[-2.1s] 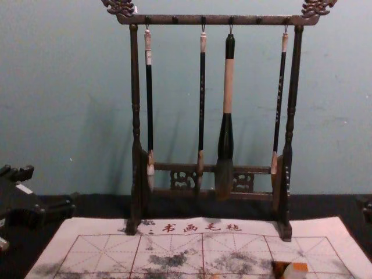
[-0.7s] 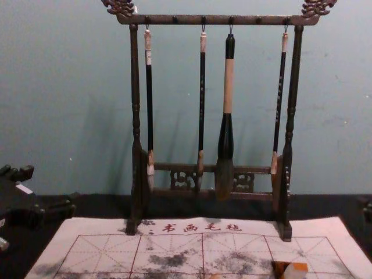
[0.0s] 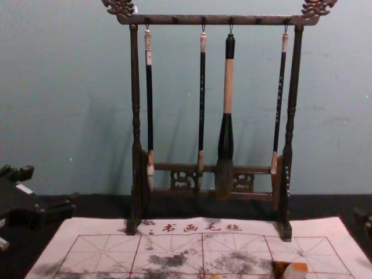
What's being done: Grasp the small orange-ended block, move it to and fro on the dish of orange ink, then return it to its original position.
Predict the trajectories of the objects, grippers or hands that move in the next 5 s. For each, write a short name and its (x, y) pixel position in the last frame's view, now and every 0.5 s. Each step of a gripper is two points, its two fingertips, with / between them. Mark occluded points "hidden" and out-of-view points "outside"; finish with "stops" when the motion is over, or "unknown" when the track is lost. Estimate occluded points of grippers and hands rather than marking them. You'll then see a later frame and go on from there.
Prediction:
orange ink stick block: (292, 277) (292, 277) (292, 277) (292, 277) (292, 277) (292, 277) (292, 277) (292, 277) (292, 277) (291, 275) (291, 253)
right gripper: (356, 214)/(371, 206) (351, 277)/(371, 278) (330, 234)/(358, 278) (306, 231)/(329, 278) (295, 240)/(314, 278) (289, 244)/(307, 278) (286, 247)/(303, 278) (285, 253)/(300, 278) (286, 261)/(291, 278) (287, 259)/(288, 274) (289, 236)/(288, 250)

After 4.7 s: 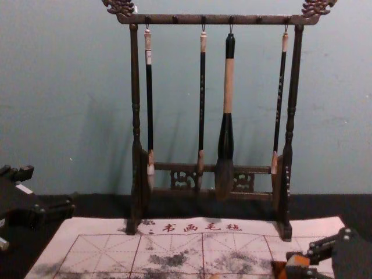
orange ink stick block: (291, 274) (292, 239) (283, 211) (243, 218) (226, 246) (221, 255) (215, 264) (211, 269) (212, 271) (214, 272) (208, 275)
right gripper: (288, 257)/(288, 272) (290, 222)/(289, 235) (284, 193)/(281, 205) (243, 200)/(239, 210) (222, 224)/(219, 237) (216, 234)/(213, 247) (209, 245)/(207, 258) (204, 250)/(201, 263) (205, 252)/(202, 265) (207, 254)/(204, 268) (200, 260)/(197, 273)

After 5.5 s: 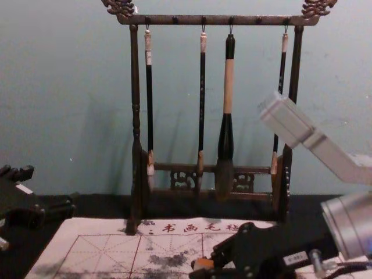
orange ink stick block: (202, 277) (208, 272) (216, 272) (214, 278) (201, 277) (202, 274) (211, 276) (221, 277) (214, 278) (203, 276) (206, 273)
right gripper: (193, 265)/(191, 278) (200, 256)/(198, 268) (209, 256)/(207, 269) (205, 266)/(203, 278) (191, 264)/(190, 275) (193, 258)/(191, 271) (203, 262)/(201, 274) (212, 266)/(211, 278) (205, 270)/(204, 278) (193, 264)/(192, 274) (198, 256)/(196, 269)

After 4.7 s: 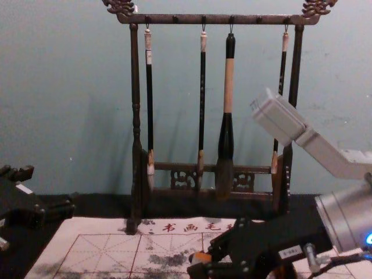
orange ink stick block: (200, 275) (210, 272) (215, 251) (237, 210) (274, 209) (298, 232) (301, 240) (298, 245) (295, 249) (291, 259) (289, 266)
right gripper: (191, 259)/(189, 271) (203, 254)/(201, 268) (211, 232)/(207, 244) (236, 193)/(231, 202) (274, 191)/(267, 199) (298, 213)/(290, 221) (301, 221)/(293, 229) (299, 226)/(291, 233) (296, 230)/(288, 238) (291, 240)/(283, 248) (288, 248)/(279, 257)

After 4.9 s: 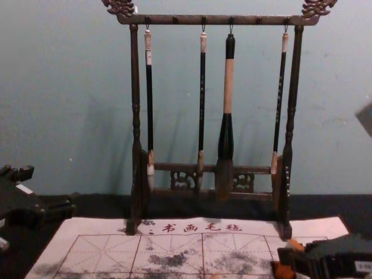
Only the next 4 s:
right gripper: (288, 248)/(278, 256) (289, 252)/(280, 260) (294, 250)/(274, 262) (318, 226)/(290, 245) (342, 201)/(305, 228) (364, 186)/(319, 219) (371, 204)/(321, 236) (371, 203)/(321, 233) (371, 202)/(321, 232)

